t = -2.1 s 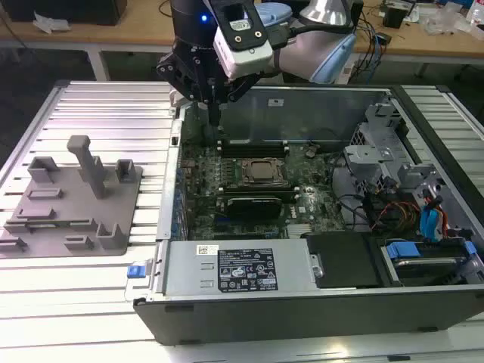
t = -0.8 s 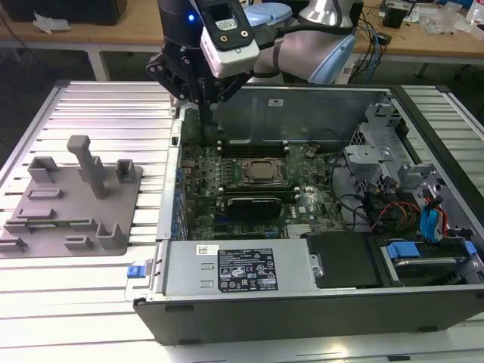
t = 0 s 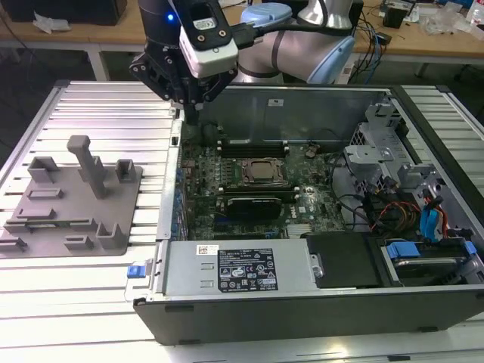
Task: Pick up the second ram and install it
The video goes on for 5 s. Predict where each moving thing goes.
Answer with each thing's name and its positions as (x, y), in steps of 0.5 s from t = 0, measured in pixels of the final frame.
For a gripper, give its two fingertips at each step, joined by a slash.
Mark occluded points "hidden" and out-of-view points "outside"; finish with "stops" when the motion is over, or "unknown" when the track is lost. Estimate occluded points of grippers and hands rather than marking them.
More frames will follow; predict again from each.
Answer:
gripper: (193, 136)/(193, 136) (188, 137)/(188, 137) (181, 137)/(181, 137) (176, 137)/(176, 137) (170, 137)/(170, 137) (165, 138)/(165, 138) (157, 138)/(157, 138) (148, 139)/(148, 139) (142, 139)/(142, 139) (137, 140)/(137, 140) (127, 142)/(127, 142)

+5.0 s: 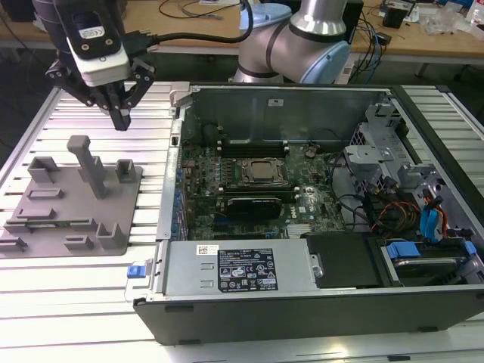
gripper: (127, 142)/(127, 142) (117, 144)/(117, 144) (109, 145)/(109, 145) (98, 147)/(98, 147) (88, 149)/(88, 149) (75, 151)/(75, 151) (60, 155)/(60, 155) (52, 162)/(52, 162) (46, 166)/(46, 166) (37, 171)/(37, 171) (36, 182)/(36, 182)

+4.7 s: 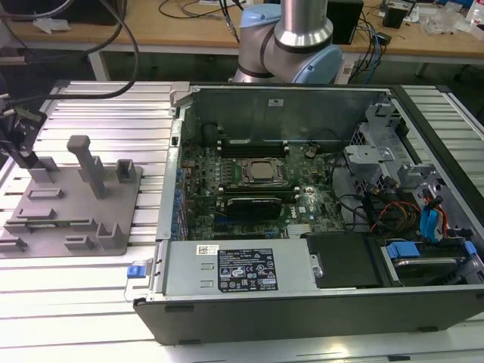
gripper: (36, 176)/(36, 176) (36, 182)/(36, 182) (36, 182)/(36, 182) (36, 182)/(36, 182) (36, 183)/(36, 183) (35, 182)/(35, 182) (34, 182)/(34, 182) (33, 182)/(33, 182) stops

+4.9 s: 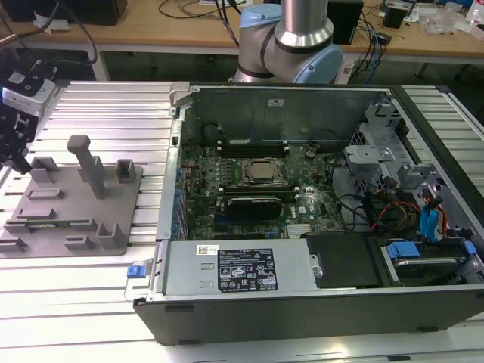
gripper: (30, 184)/(30, 184) (30, 186)/(30, 186) (29, 187)/(29, 187) (29, 188)/(29, 188) (33, 192)/(33, 192) (35, 196)/(35, 196) (37, 203)/(37, 203) (38, 212)/(38, 212) (37, 219)/(37, 219) (42, 225)/(42, 225) (43, 227)/(43, 227)

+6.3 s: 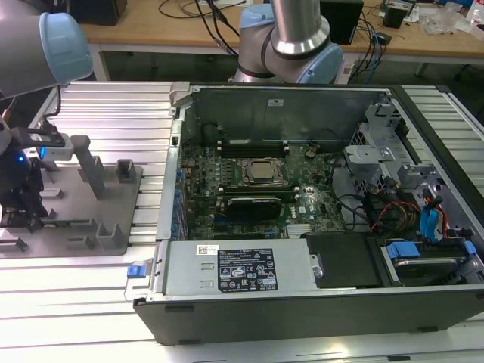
green RAM stick: (50, 225) (50, 225) (50, 225) (50, 225) (50, 224) (48, 222) (47, 220) (45, 218) (43, 214) (36, 205) (30, 196)
gripper: (45, 227)/(43, 236) (45, 229)/(43, 238) (44, 229)/(42, 238) (45, 229)/(42, 238) (44, 231)/(43, 235) (44, 233)/(44, 233) (44, 233)/(44, 233) (44, 232)/(44, 232) (38, 226)/(38, 226) (29, 214)/(29, 214) (22, 206)/(22, 206)

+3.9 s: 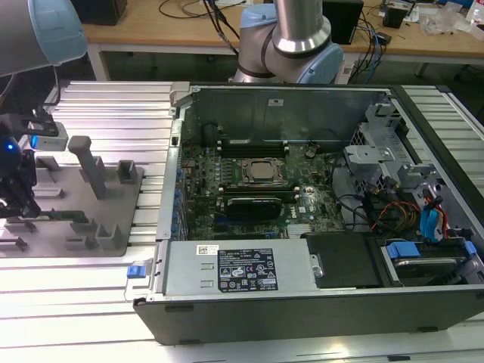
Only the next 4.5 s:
green RAM stick: (44, 216) (37, 207) (31, 198) (25, 189) (18, 179) (13, 171) (8, 160) (3, 147) (2, 137) (1, 132)
gripper: (40, 227)/(40, 227) (31, 217)/(31, 217) (23, 207)/(23, 207) (19, 202)/(19, 202) (12, 193)/(12, 193) (4, 183)/(4, 183) outside outside outside outside

